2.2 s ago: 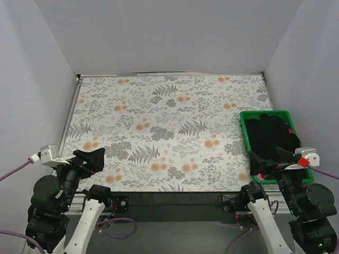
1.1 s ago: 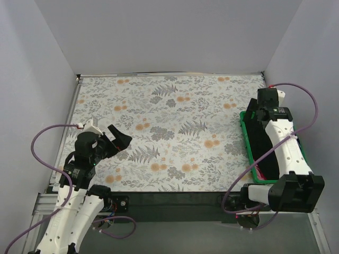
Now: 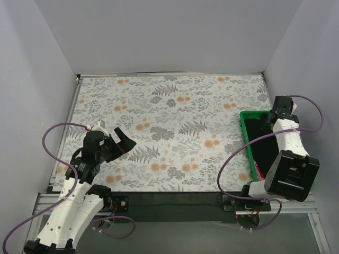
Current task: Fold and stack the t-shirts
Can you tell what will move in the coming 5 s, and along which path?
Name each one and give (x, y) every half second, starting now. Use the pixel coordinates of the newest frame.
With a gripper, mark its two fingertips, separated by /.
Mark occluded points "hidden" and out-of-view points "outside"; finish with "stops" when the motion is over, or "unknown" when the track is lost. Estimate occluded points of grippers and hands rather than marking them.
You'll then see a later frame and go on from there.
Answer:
black t-shirt: (271, 141) (246, 109) (173, 106) (174, 123) (188, 127) (189, 127) (186, 122) (175, 115) (161, 109) (148, 102) (140, 119)
robot's left gripper: (121, 151)/(136, 142) (122, 148)/(137, 140) (122, 141)/(137, 133) (132, 144)/(146, 137) (160, 154)/(174, 149) (176, 148)/(186, 145) (180, 130)/(182, 130) (169, 100)/(171, 99) (170, 69)/(172, 68) (126, 38)/(129, 38) (114, 69)/(130, 64)
robot's right gripper: (267, 132)/(268, 132) (229, 74)/(229, 75) (170, 74)/(171, 74) (188, 85)/(203, 85) (205, 128)/(219, 127) (209, 140)/(222, 140) (206, 145)/(219, 145) (193, 141)/(204, 139) (191, 133)/(202, 131) (200, 131)/(212, 129) (200, 137)/(213, 135)

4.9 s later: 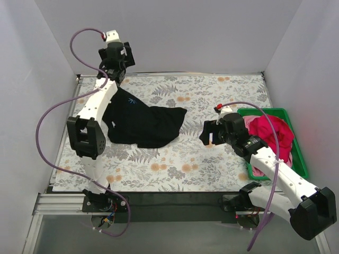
black t-shirt: (140, 119) (140, 119) (140, 119) (140, 119) (142, 117) (151, 120) (157, 122) stops
robot's left gripper: (113, 61)/(128, 56) (111, 118)/(125, 110) (109, 141)/(121, 130) (115, 139)/(123, 132) (116, 133)/(117, 131) (111, 102)/(113, 101) (124, 104)/(138, 98) (145, 143)/(158, 135) (154, 145)/(164, 137) (161, 143)/(167, 138) (161, 140)/(168, 135)
robot's right gripper: (200, 137)/(213, 134) (197, 140)/(208, 138) (183, 137)/(192, 134) (173, 138)/(182, 135) (172, 132)/(172, 132) (180, 118)/(180, 117) (189, 118)/(199, 117) (200, 137)/(211, 135) (201, 139)/(212, 137) stops

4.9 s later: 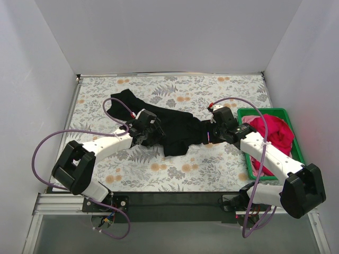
black t-shirt: (157, 122) (157, 122) (157, 122) (157, 121) (156, 118) (153, 115) (149, 113) (152, 100) (155, 88) (160, 105) (165, 125)
robot's left gripper: (161, 141)/(167, 136) (161, 138)/(166, 135) (162, 138)/(168, 135) (162, 129)/(163, 128) (143, 84)/(145, 83) (137, 80)/(139, 79) (132, 71)/(133, 70) (121, 62)/(123, 61) (95, 35)/(97, 34) (100, 125)/(101, 124) (105, 136)/(106, 135)
robot's right gripper: (202, 140)/(213, 138) (202, 140)/(212, 138) (201, 140)/(211, 138) (199, 139)/(209, 138) (195, 135)/(204, 135) (194, 139)/(202, 139) (196, 137)/(204, 137) (200, 123)/(200, 123) (225, 66)/(226, 66) (216, 155)/(225, 154) (216, 153)/(222, 154)

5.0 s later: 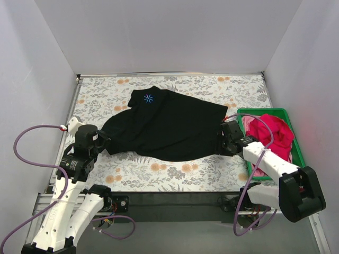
black t-shirt: (165, 125) (165, 125) (165, 126) (165, 126) (165, 126) (157, 104) (146, 71) (140, 100) (167, 142) (167, 144) (167, 136)
robot's left gripper: (105, 136)/(106, 135) (106, 136)/(107, 134) (106, 136)/(107, 135) (106, 136)/(107, 135) (106, 136)/(107, 135) (110, 101)/(111, 100) (65, 22)/(67, 20) outside (95, 44)/(97, 43) (121, 84)/(122, 84) (123, 71)/(125, 70)
robot's right gripper: (214, 152)/(221, 153) (210, 151)/(218, 152) (208, 149)/(215, 150) (208, 151)/(216, 151) (211, 151)/(213, 151) (223, 108)/(224, 108) (265, 49)/(266, 49) (318, 52)/(319, 52) (255, 76)/(256, 75) (235, 107)/(235, 107) (232, 88)/(232, 88)

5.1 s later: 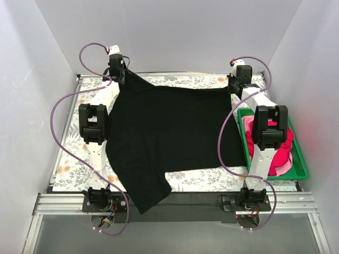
black t-shirt: (167, 134) (167, 135) (167, 135) (167, 136) (167, 137) (167, 141) (167, 144) stops
robot's left gripper: (122, 70)/(124, 70) (124, 77)/(125, 77) (124, 75)/(125, 74) (123, 83)/(124, 81) (123, 87)/(124, 85) (122, 96)/(123, 94) (123, 107)/(124, 106) (123, 110)/(124, 108) (125, 120)/(126, 119) (120, 126)/(122, 124) (145, 126)/(153, 125)
robot's right gripper: (231, 88)/(232, 88) (230, 90)/(231, 90) (233, 89)/(233, 89) (231, 91)/(232, 91) (233, 92)/(234, 92) (235, 100)/(235, 100) (234, 109)/(235, 109) (231, 113)/(236, 114) (225, 111)/(232, 112) (196, 121)/(203, 120) (197, 127)/(204, 125)

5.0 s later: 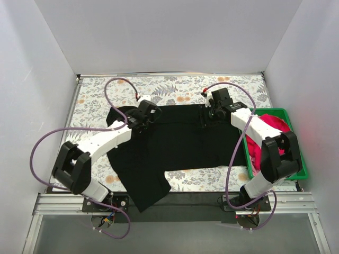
black t-shirt: (167, 144) (167, 144) (167, 144) (167, 144) (167, 144) (167, 144) (167, 144) (165, 144) (157, 143) (154, 143) (154, 143)
robot's left gripper: (145, 126)/(153, 125) (146, 130)/(151, 131) (144, 128)/(147, 129) (153, 124)/(154, 125) (151, 128)/(161, 129) (112, 119)/(120, 112) (111, 123)/(112, 121) (106, 126)/(107, 124) (93, 122)/(95, 120) (97, 124)/(105, 114) (139, 127)/(149, 127)
robot's right gripper: (197, 127)/(204, 125) (202, 133)/(208, 131) (203, 134)/(210, 132) (203, 134)/(210, 132) (202, 134)/(209, 132) (204, 134)/(210, 133) (205, 136)/(212, 135) (208, 144)/(215, 144) (202, 146)/(209, 146) (200, 119)/(207, 120) (199, 126)/(205, 126)

